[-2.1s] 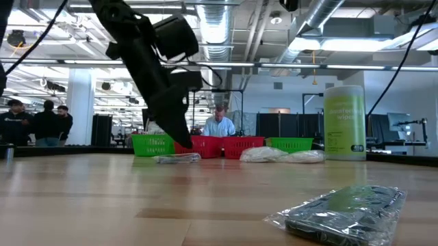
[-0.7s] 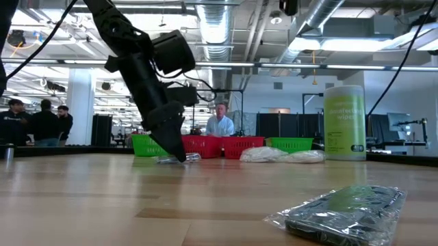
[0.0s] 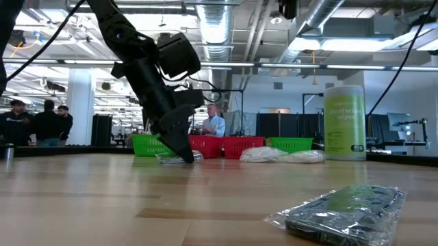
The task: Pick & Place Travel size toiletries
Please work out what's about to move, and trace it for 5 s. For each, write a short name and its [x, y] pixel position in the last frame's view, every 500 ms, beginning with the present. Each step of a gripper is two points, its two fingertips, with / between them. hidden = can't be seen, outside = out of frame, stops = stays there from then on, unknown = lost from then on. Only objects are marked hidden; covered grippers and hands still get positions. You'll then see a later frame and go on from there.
small clear-wrapped toiletry packet: [180, 157] [171, 126] [190, 71] [192, 20] hidden hidden hidden hidden hidden [212, 3] [229, 24]
robot's left gripper: [184, 172]/[186, 172] [192, 126]/[193, 125] [209, 83]/[210, 79] [204, 16]/[205, 12] outside outside outside outside outside outside [214, 18]/outside
robot's right gripper: outside outside outside outside/[235, 3] outside/[217, 18] outside/[202, 2] outside/[201, 2] outside outside outside [215, 14]/[216, 21]

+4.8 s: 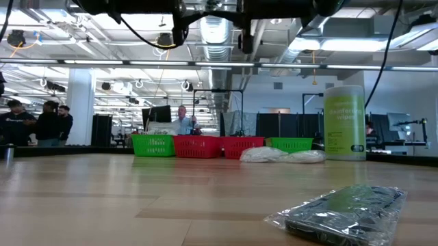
small clear-wrapped toiletry packet: [214, 6] [253, 51] [278, 115] [280, 123] [282, 131] hidden hidden hidden hidden hidden hidden
robot's left gripper: [218, 8]/outside [212, 17]/outside outside outside outside outside outside [211, 29]/[215, 10] [185, 92]/[185, 92] [148, 134]/[149, 132] [140, 168]/[137, 169]
robot's right gripper: outside/[202, 8] [244, 46]/[246, 51] [271, 112]/[275, 115] [276, 129]/[280, 130] [284, 143]/[288, 143] [287, 143]/[292, 143] [277, 135]/[285, 136] [268, 92]/[271, 94] [270, 77]/[270, 77] [250, 124]/[250, 127] [246, 156]/[244, 162]

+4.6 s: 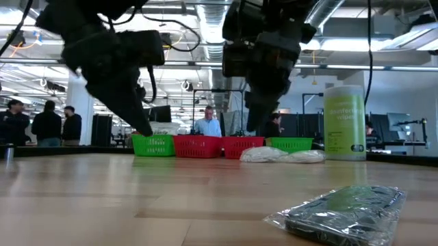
robot's left gripper: [150, 137]/[148, 134] [141, 166]/[139, 165] [167, 92]/[167, 92] [248, 119]/[248, 119] [238, 131]/[252, 110] [254, 94]/[254, 94] [226, 84]/[226, 84] [224, 64]/[224, 64] [223, 66]/[223, 66] [218, 90]/[218, 89] [218, 87]/[219, 85]
robot's right gripper: [249, 127]/[248, 132] [256, 159]/[253, 166] [335, 132]/[334, 133] [405, 127]/[404, 127] [352, 124]/[341, 128] [290, 104]/[290, 104] [292, 136]/[292, 136] [317, 165]/[317, 165] [316, 166]/[316, 166] [309, 129]/[309, 129] [331, 148]/[326, 147]

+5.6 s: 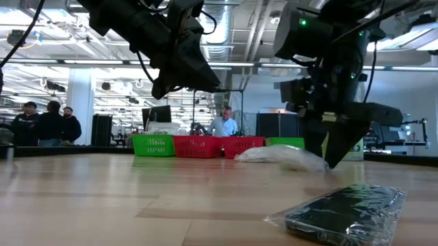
white vanity pack pouch: [297, 159] [289, 153] [273, 115] [265, 57] [263, 12] [256, 12] [253, 9] [246, 6] [241, 3] [235, 3] [224, 9]
robot's left gripper: [216, 90]/[219, 85] [216, 91]/[218, 86] [215, 93]/[217, 88] [214, 77]/[216, 69] [228, 32]/[234, 5] [230, 20]/outside [229, 22]/outside [230, 15]/[231, 8] outside outside outside
robot's right gripper: [325, 170]/[309, 162] [307, 155]/[306, 155] [288, 120]/[288, 120] [291, 38]/[291, 38] [284, 2]/[284, 2] [271, 2]/[271, 2] outside outside outside outside outside/[256, 12]

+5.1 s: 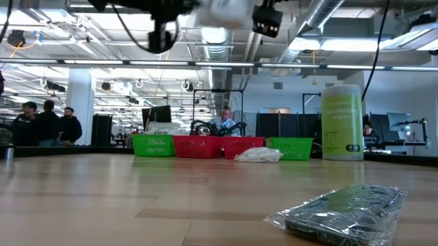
white vanity pack pouch: [222, 10] [167, 76] [162, 100] [159, 116] [159, 129] [158, 133] stops
robot's left gripper: [206, 5]/[206, 5] [161, 64]/[161, 64] [158, 90]/[158, 90] [158, 107]/[158, 107] [153, 127]/[153, 127] [156, 126]/[156, 127] [163, 107]/[164, 109] [167, 68]/[171, 65] [172, 60]/[174, 55] [183, 8]/[183, 5] outside
robot's right gripper: outside/[257, 15] outside/[251, 22] outside/[250, 22] outside/[248, 22] outside/[247, 21] outside/[247, 21] outside/[247, 21] outside/[256, 23] outside outside outside

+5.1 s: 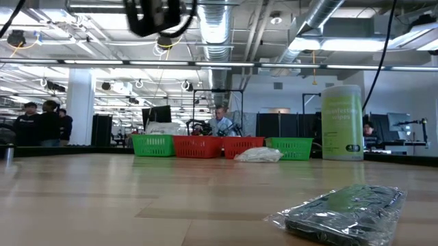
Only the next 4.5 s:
black comb in clear wrapper: [344, 215] [344, 215] [340, 212] [331, 206] [322, 200] [302, 195] [282, 190] [277, 189] [289, 187] [296, 176]
robot's left gripper: outside outside [359, 117]/[359, 117] [278, 219]/[278, 219] [240, 212]/[240, 212] [228, 196]/[228, 196] [232, 153]/[232, 153] [210, 161]/[210, 161] [235, 183]/[235, 183] [276, 176]/[276, 176]
robot's right gripper: outside outside outside outside outside [312, 32]/[312, 32] [301, 45]/[301, 45] [296, 46]/[296, 46] [291, 49]/[291, 49] [293, 50]/[293, 50]

